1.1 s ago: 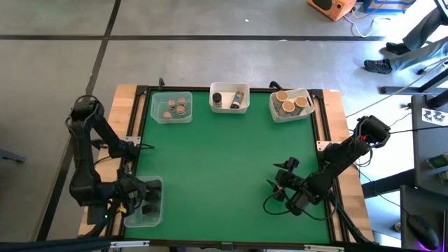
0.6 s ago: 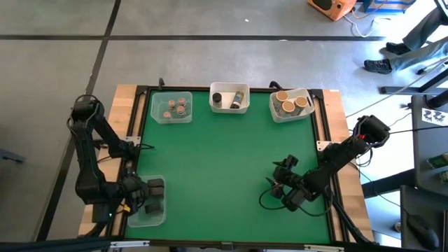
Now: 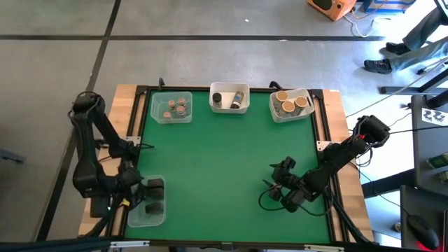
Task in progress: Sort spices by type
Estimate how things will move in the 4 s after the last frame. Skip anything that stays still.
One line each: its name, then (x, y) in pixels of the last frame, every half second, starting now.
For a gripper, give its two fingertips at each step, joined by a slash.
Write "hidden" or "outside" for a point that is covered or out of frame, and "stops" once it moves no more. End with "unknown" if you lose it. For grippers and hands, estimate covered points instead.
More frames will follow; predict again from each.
robot's left gripper: (143, 180)/(146, 195) (171, 157)/(174, 169) (195, 148)/(195, 148) (190, 146)/(190, 147) (180, 142)/(180, 142) (177, 139)/(177, 139) stops
robot's right gripper: (263, 180)/(270, 166) (259, 166)/(263, 156) (261, 149)/(261, 149) (272, 146)/(272, 146) (279, 145)/(279, 144) (281, 141)/(281, 141) stops

